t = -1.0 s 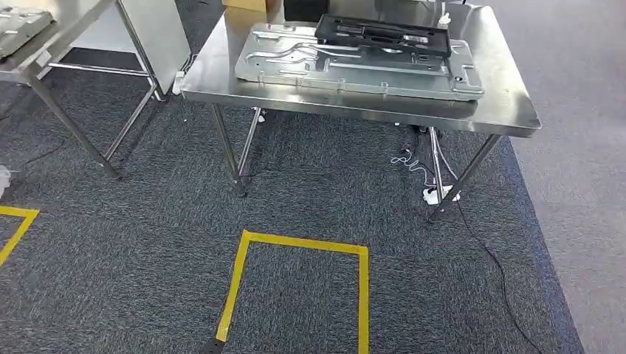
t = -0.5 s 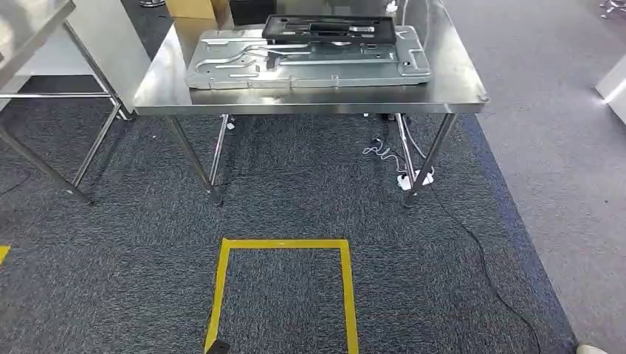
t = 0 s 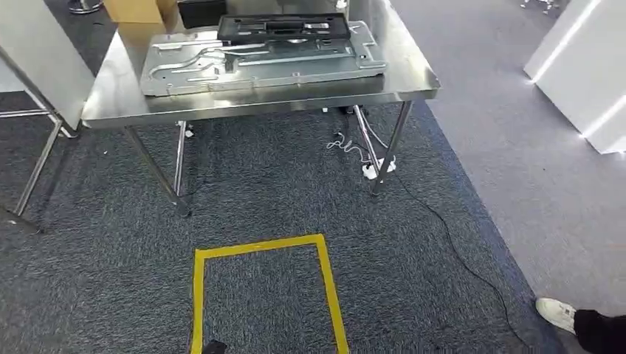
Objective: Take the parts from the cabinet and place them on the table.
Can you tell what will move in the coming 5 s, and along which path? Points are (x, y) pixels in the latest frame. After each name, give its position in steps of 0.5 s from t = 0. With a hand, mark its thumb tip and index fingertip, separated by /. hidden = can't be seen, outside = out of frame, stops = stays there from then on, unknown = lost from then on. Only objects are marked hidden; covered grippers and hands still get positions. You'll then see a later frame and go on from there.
human hand on the left: outside outside outside (547, 100)/(548, 92) (505, 83)/(503, 76) (440, 65)/(438, 59) (388, 55)/(386, 49) (329, 50)/(326, 44) (281, 47)/(277, 42) (220, 54)/(216, 48) (162, 63)/(156, 56)
human hand on the right: outside outside outside outside outside (585, 125)/(595, 123) (537, 106)/(545, 104) (473, 84)/(481, 80) (421, 70)/(428, 67) (361, 62)/(367, 60) (310, 60)/(316, 57)

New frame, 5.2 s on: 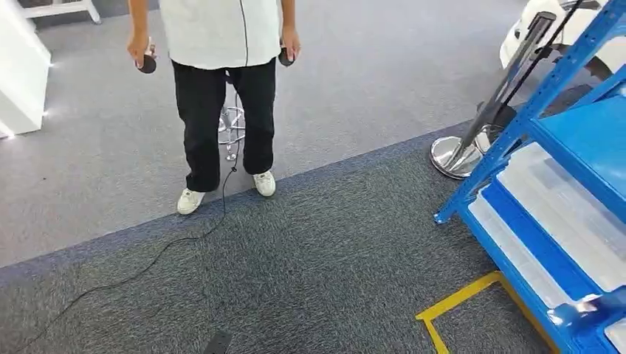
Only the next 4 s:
human hand on the right: (291, 60)/(296, 57) (234, 69)/(240, 66) (178, 78)/(183, 75) (121, 97)/(127, 93) (62, 120)/(68, 114) (3, 155)/(10, 149) outside outside outside

